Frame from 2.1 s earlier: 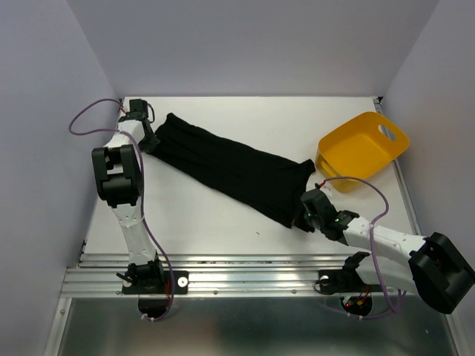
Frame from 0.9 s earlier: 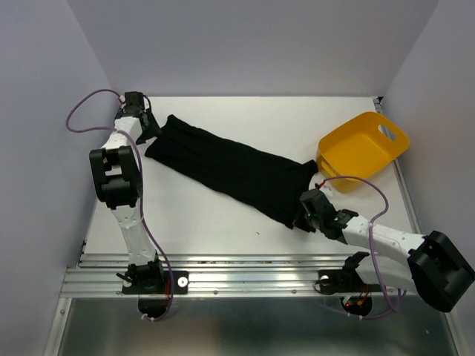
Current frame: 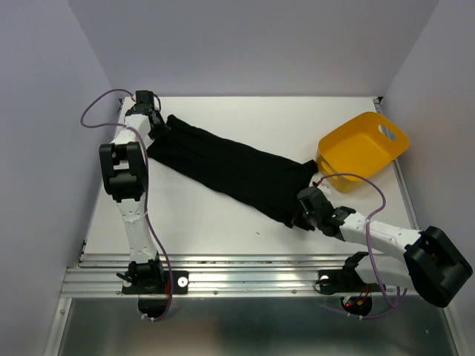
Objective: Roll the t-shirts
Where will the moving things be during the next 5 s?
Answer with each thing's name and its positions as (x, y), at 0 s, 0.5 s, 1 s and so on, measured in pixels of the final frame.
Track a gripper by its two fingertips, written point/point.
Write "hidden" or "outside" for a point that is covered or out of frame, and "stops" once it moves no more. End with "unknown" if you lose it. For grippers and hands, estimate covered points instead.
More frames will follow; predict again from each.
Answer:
black t-shirt: (238, 170) (238, 170) (238, 170) (238, 170) (238, 170) (238, 170) (238, 170) (238, 170) (238, 170) (230, 169) (222, 167)
robot's left gripper: (165, 136)/(165, 136) (159, 134)/(161, 133) (154, 134)/(163, 129) (161, 138)/(161, 138) (158, 137)/(158, 137) (157, 130)/(157, 130) (151, 135)/(165, 129) (153, 128)/(153, 128) (161, 150)/(161, 150) (159, 149)/(159, 149) (151, 179)/(151, 179)
robot's right gripper: (291, 220)/(291, 220) (291, 220)/(291, 220) (290, 219)/(290, 219) (290, 219)/(290, 219) (290, 219)/(290, 219) (290, 219)/(290, 219) (290, 216)/(299, 220) (293, 191)/(293, 191) (296, 187)/(296, 187) (294, 183)/(294, 183) (278, 164)/(278, 164)

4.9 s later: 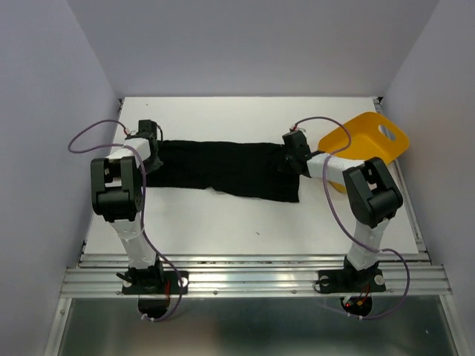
black t-shirt: (223, 168) (215, 162) (207, 157) (207, 157) (221, 168) (226, 171) (226, 171) (231, 173) (238, 175) (241, 176) (243, 176)
robot's left gripper: (151, 174)/(151, 174) (157, 188)/(159, 187) (161, 165)/(162, 164) (164, 172)/(165, 172) (193, 191)/(194, 191) (216, 171)/(218, 170) (196, 170)/(196, 170) (190, 176)/(190, 176) (201, 209)/(205, 207) (201, 213)/(203, 212) (215, 189)/(217, 188)
robot's right gripper: (281, 167)/(281, 167) (257, 127)/(267, 128) (254, 132)/(261, 133) (244, 152)/(248, 152) (250, 138)/(254, 138) (249, 131)/(257, 131) (223, 188)/(230, 187) (244, 208)/(249, 207) (259, 207)/(265, 206) (247, 237)/(253, 236) (264, 224)/(271, 223)

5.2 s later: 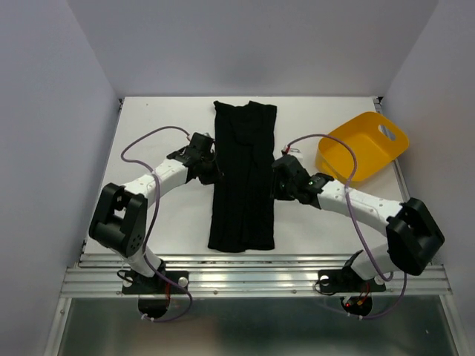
black t-shirt: (243, 177) (246, 169) (247, 164) (248, 162) (248, 162) (248, 162) (248, 162) (248, 162) (248, 162) (247, 161) (248, 157)
robot's left gripper: (223, 180)/(223, 180) (227, 175)/(227, 175) (227, 166)/(227, 166) (210, 180)/(215, 179) (209, 218)/(218, 213) (211, 226)/(218, 222) (214, 226)/(214, 226) (215, 226)/(215, 226) (213, 227)/(213, 227) (212, 226)/(212, 226) (217, 213)/(217, 213)
robot's right gripper: (270, 193)/(277, 193) (270, 174)/(275, 175) (268, 163)/(273, 163) (274, 184)/(284, 185) (272, 220)/(282, 222) (270, 227)/(277, 229) (271, 225)/(276, 227) (269, 224)/(276, 227) (272, 226)/(272, 226) (274, 224)/(274, 224) (272, 211)/(272, 211)

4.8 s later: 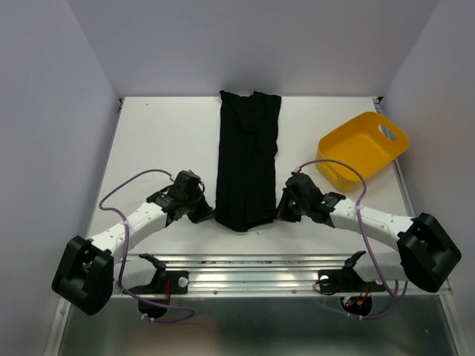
black t-shirt: (248, 159) (249, 155) (249, 151) stops
robot's left gripper: (215, 215)/(215, 215) (219, 208)/(219, 208) (220, 192)/(220, 192) (221, 188)/(221, 188) (212, 183)/(223, 177) (218, 171)/(218, 171) (227, 192)/(227, 192) (225, 183)/(225, 183) (236, 186)/(236, 186) (229, 185)/(229, 185) (226, 188)/(226, 188)
robot's right gripper: (272, 216)/(272, 216) (272, 207)/(272, 207) (274, 197)/(274, 197) (273, 192)/(273, 192) (269, 185)/(282, 188) (261, 192)/(261, 192) (249, 193)/(249, 193) (252, 187)/(252, 187) (246, 179)/(246, 179) (243, 194)/(243, 194) (249, 179)/(249, 179)

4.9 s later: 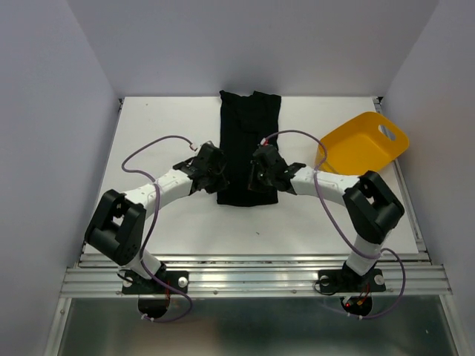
robot's left gripper: (226, 187)/(226, 187) (225, 192)/(225, 192) (226, 192)/(226, 192) (224, 193)/(224, 193) (216, 196)/(216, 196) (233, 190)/(233, 190) (230, 197)/(230, 197) (225, 194)/(225, 194) (225, 195)/(225, 195) (223, 194)/(223, 194) (214, 188)/(231, 184)
robot's right gripper: (247, 186)/(247, 186) (260, 183)/(260, 183) (267, 191)/(267, 191) (274, 195)/(274, 195) (277, 197)/(277, 197) (255, 192)/(255, 192) (257, 196)/(257, 196) (269, 188)/(269, 188) (275, 195)/(275, 195) (280, 200)/(280, 200) (282, 194)/(290, 197)

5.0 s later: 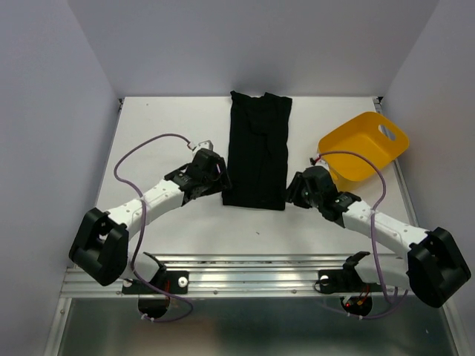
black t-shirt: (258, 153) (258, 153) (257, 153) (256, 154) (254, 160) (252, 166) stops
robot's left gripper: (214, 189)/(231, 184) (219, 204)/(229, 200) (225, 202)/(226, 201) (223, 203)/(223, 203) (221, 210)/(221, 210) (219, 218)/(219, 218) (218, 220)/(218, 220) stops
robot's right gripper: (282, 194)/(290, 197) (278, 207)/(287, 211) (279, 205)/(282, 207) (280, 208)/(280, 208) (281, 212)/(281, 212) (284, 220)/(287, 222) (267, 208)/(267, 208) (274, 211)/(274, 211) (275, 204)/(279, 206) (273, 224)/(279, 227) (275, 224)/(275, 224)

